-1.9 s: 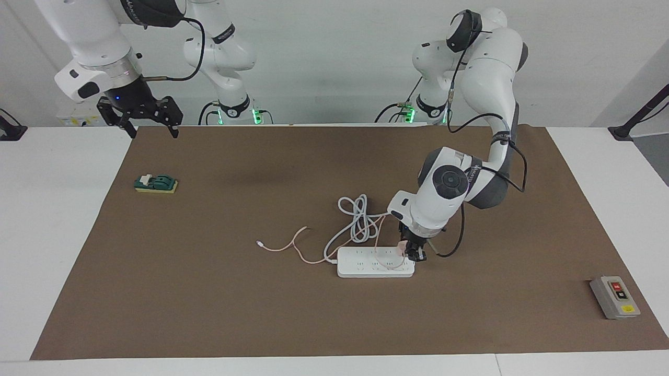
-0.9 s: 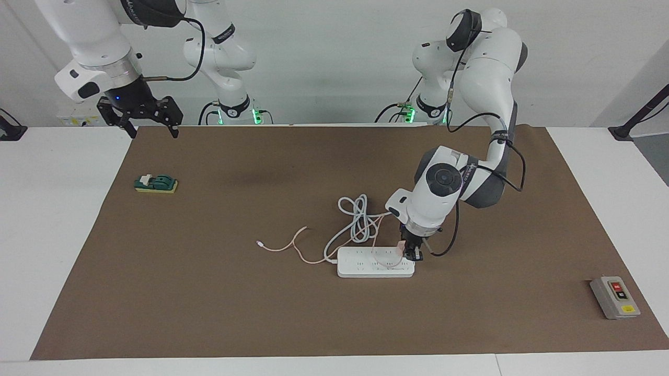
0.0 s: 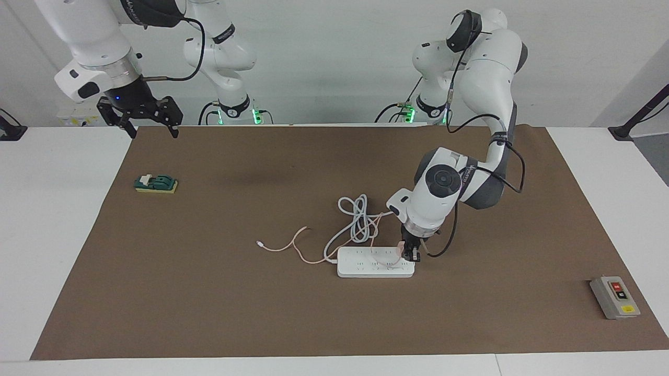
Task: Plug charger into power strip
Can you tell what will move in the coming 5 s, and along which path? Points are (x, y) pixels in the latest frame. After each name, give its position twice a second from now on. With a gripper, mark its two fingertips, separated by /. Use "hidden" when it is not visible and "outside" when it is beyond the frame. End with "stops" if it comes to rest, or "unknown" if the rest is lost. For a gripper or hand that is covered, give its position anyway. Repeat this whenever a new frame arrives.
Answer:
robot's left gripper: (404, 246)/(405, 255) (415, 248)/(417, 261) (441, 238)/(453, 267) (484, 190)/(511, 216) (510, 154)/(547, 164) (529, 126)/(568, 125) (529, 123)/(565, 119) (517, 142)/(552, 141) (527, 148)/(561, 146) (523, 143)/(557, 141) (519, 144)/(554, 143)

